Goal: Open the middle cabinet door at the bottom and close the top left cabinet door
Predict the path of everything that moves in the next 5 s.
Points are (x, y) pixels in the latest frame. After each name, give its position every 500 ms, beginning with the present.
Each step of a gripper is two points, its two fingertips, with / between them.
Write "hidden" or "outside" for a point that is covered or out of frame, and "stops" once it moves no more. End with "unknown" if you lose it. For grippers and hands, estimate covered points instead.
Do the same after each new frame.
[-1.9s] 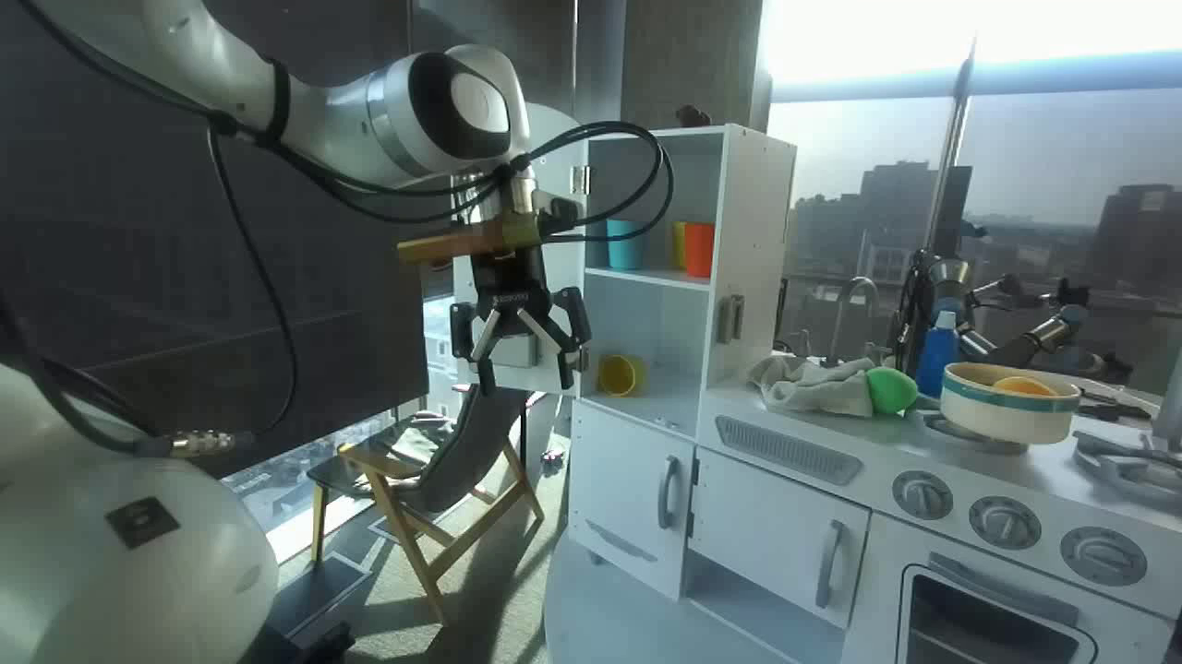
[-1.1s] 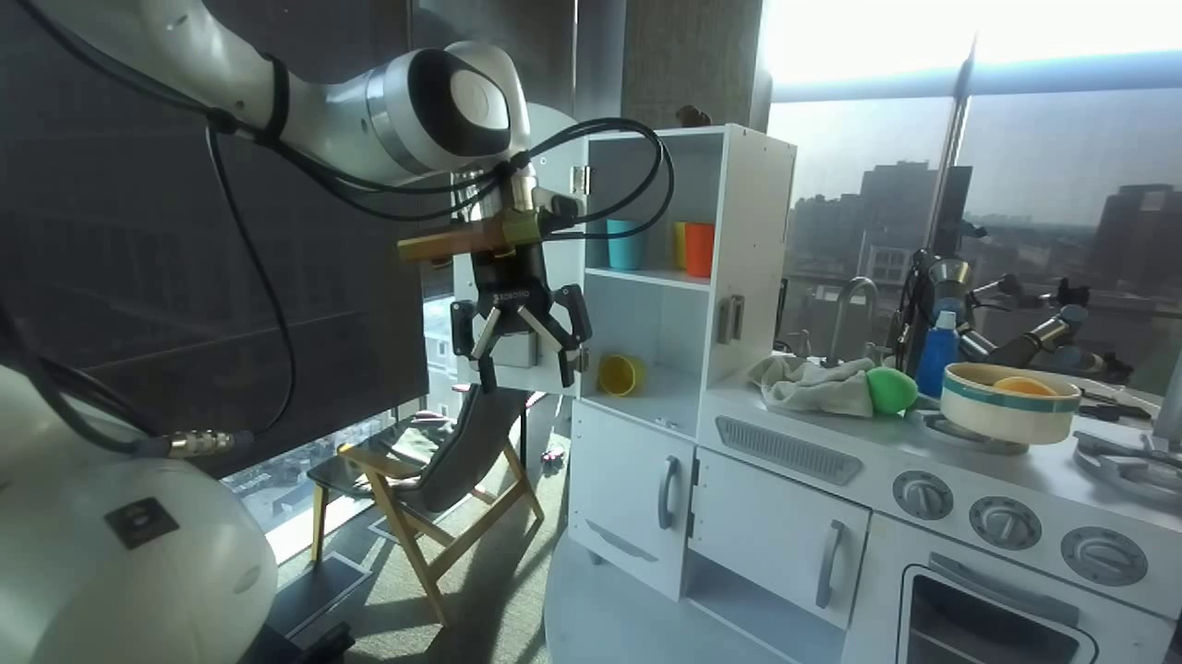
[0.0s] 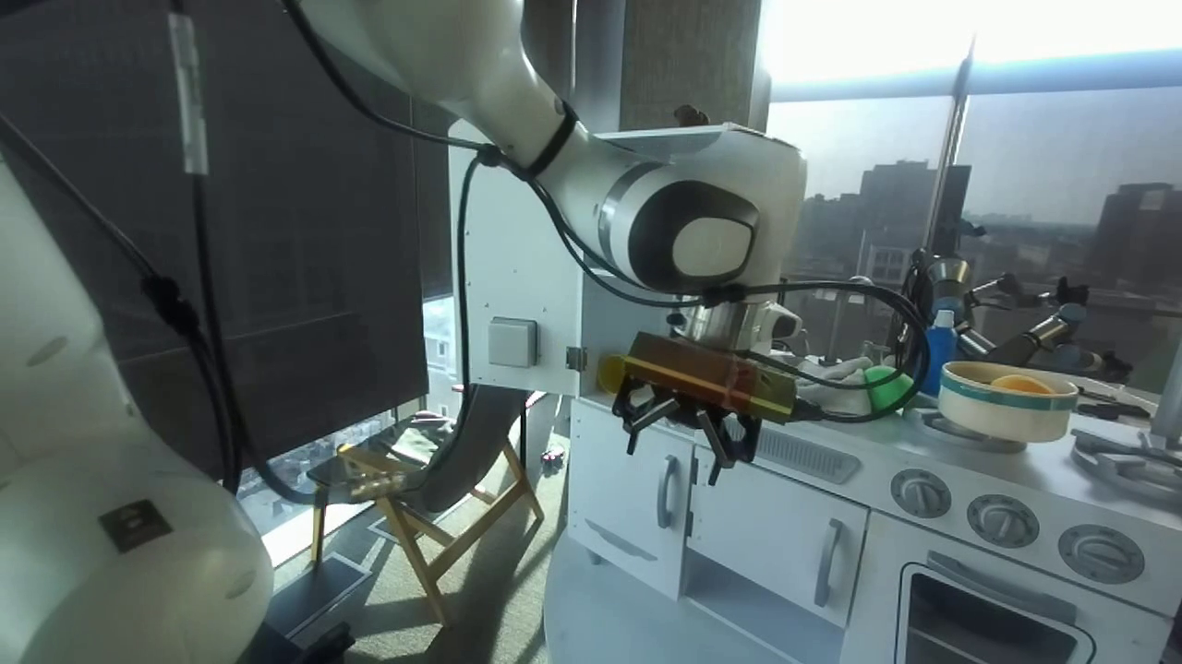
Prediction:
gripper: (709, 480)/(634, 454) (747, 509)/(680, 474) (787, 566)/(720, 525) (807, 568)/(737, 531) (808, 569)/(739, 533) (835, 581)/(764, 548) (850, 571)/(779, 545) (829, 571)/(792, 558) (821, 590)/(808, 584) (823, 659)/(781, 637) (854, 659)/(780, 599)

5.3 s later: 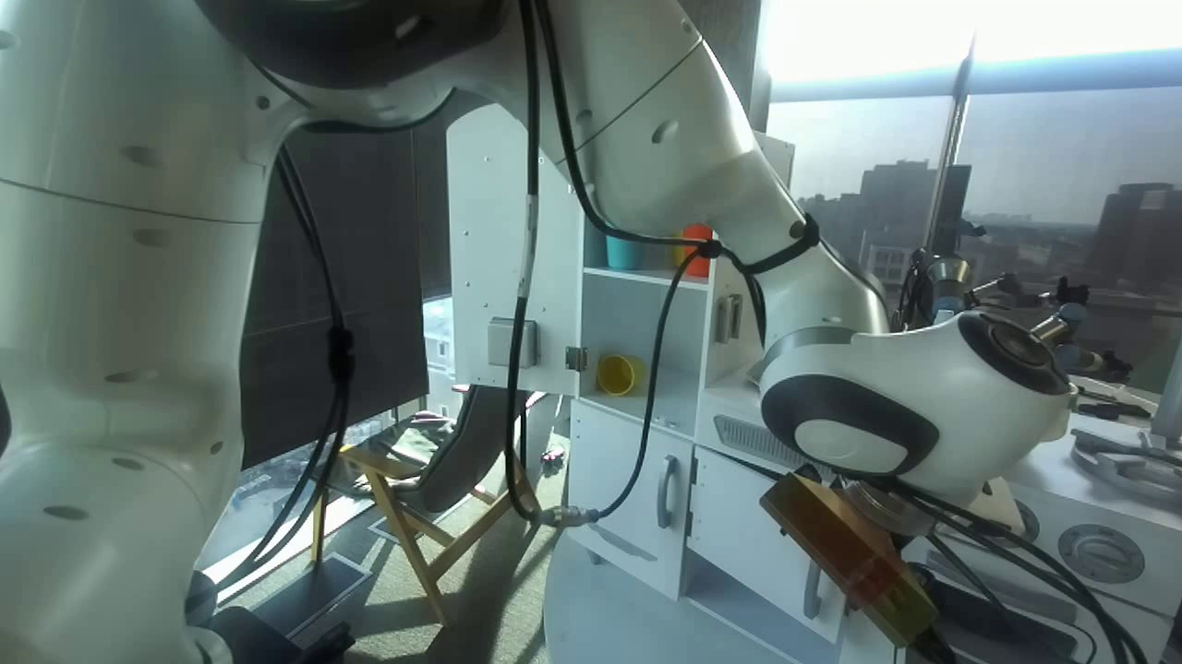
small white rectangular cabinet door: (766, 537) (766, 537) (766, 537) (766, 537) (766, 537) (759, 540) (751, 544) (735, 550) (698, 550) (655, 540) (631, 523)
gripper: (854, 603)/(787, 536) (843, 490)/(797, 423) (841, 512)/(815, 442) (845, 556)/(831, 482) (844, 573)/(837, 502) (834, 614)/(830, 542) (839, 653)/(830, 577) (808, 649)/(782, 574) (750, 636)/(714, 570) (700, 637)/(656, 579) (657, 611)/(611, 565)

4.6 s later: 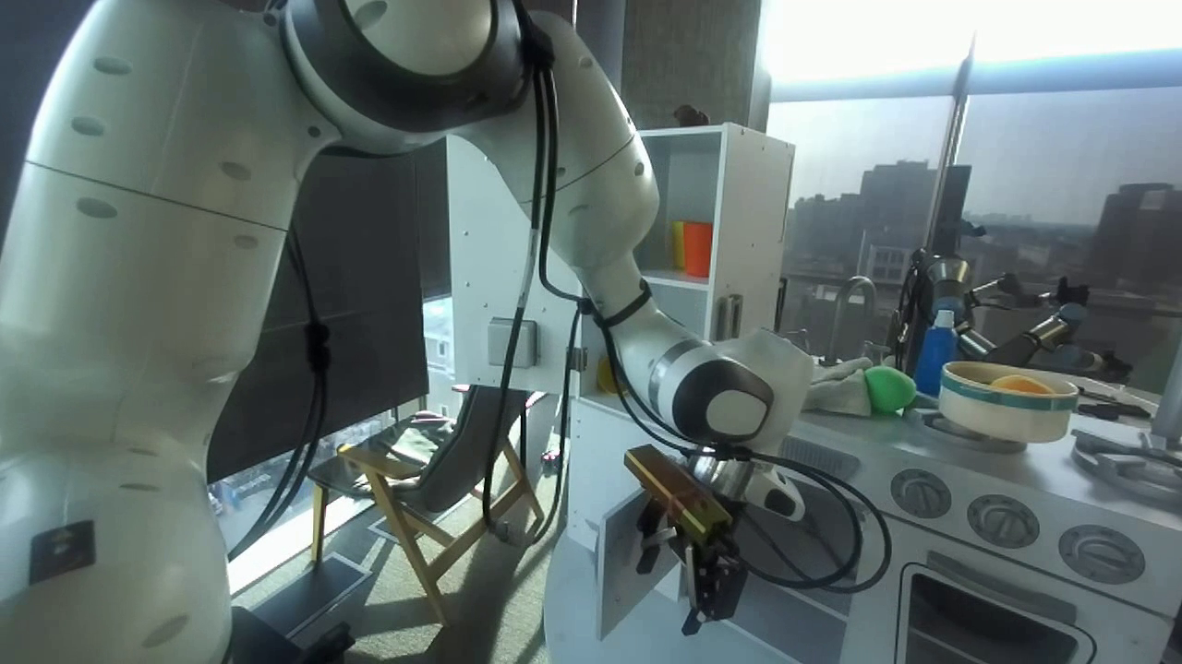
small white rectangular cabinet door: (646, 537) (627, 519) stops
gripper: (690, 633)/(645, 577) (650, 609)/(603, 564) (629, 607)/(579, 564) (635, 604)/(584, 555) (659, 595)/(599, 544) (668, 603)/(607, 550) (674, 550)/(612, 513) (686, 469)/(619, 456) (684, 432)/(618, 441) (675, 412)/(615, 433) (676, 411)/(616, 433)

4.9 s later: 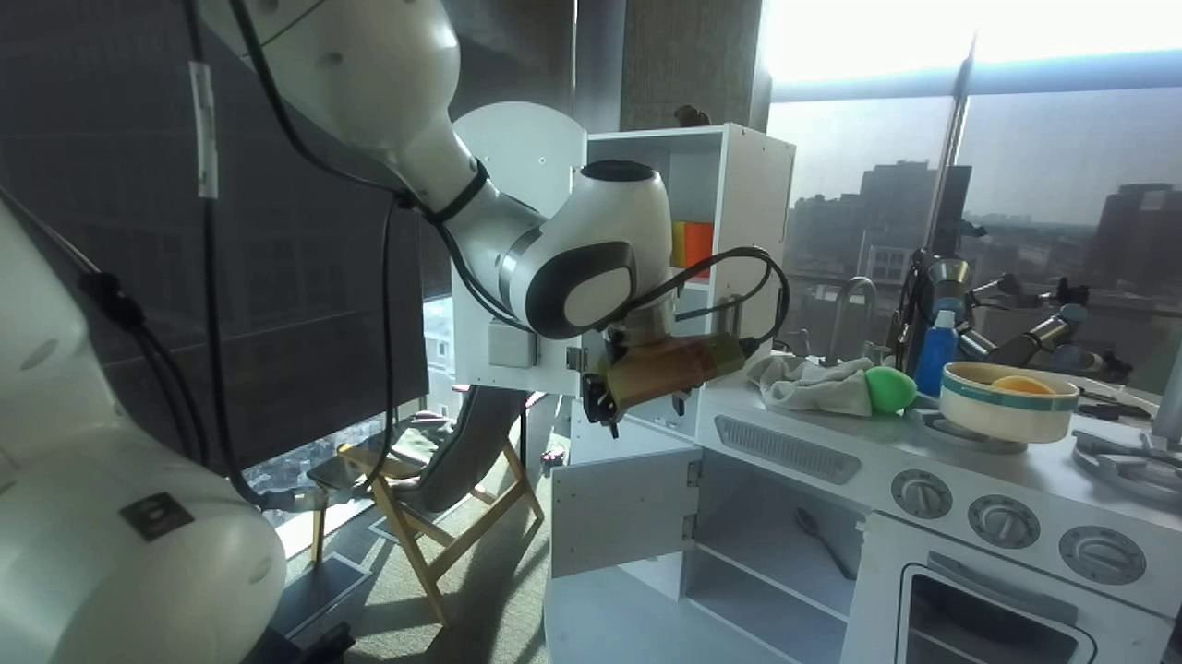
gripper: (676, 411)/(616, 433) (675, 412)/(616, 434) (609, 360)/(555, 389) (510, 242)/(464, 281) (353, 184)/(314, 232) (311, 192)/(281, 242) (347, 184)/(322, 229) (393, 181)/(372, 223) (439, 185)/(419, 225) (452, 180)/(432, 220) (460, 184)/(437, 226)

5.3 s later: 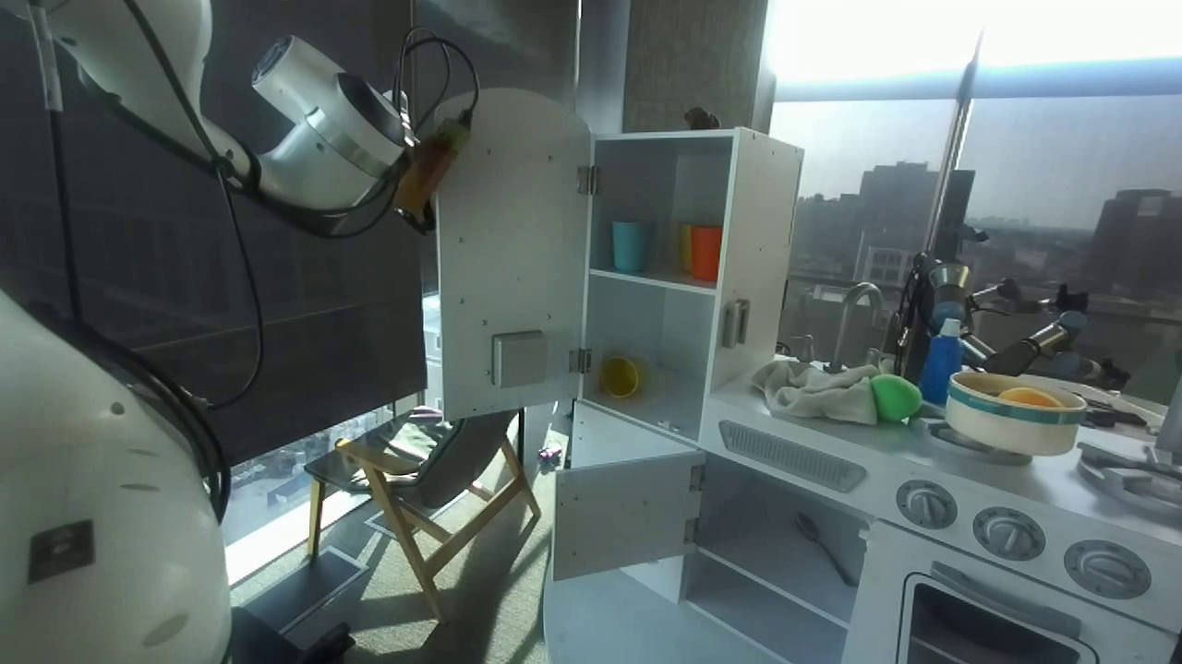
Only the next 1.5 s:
tall white arched cabinet door: (515, 255) (531, 263) (589, 269) (633, 267)
gripper: (478, 188)/(450, 230) (517, 185)/(483, 227) (550, 184)/(510, 229) (592, 211)/(548, 253)

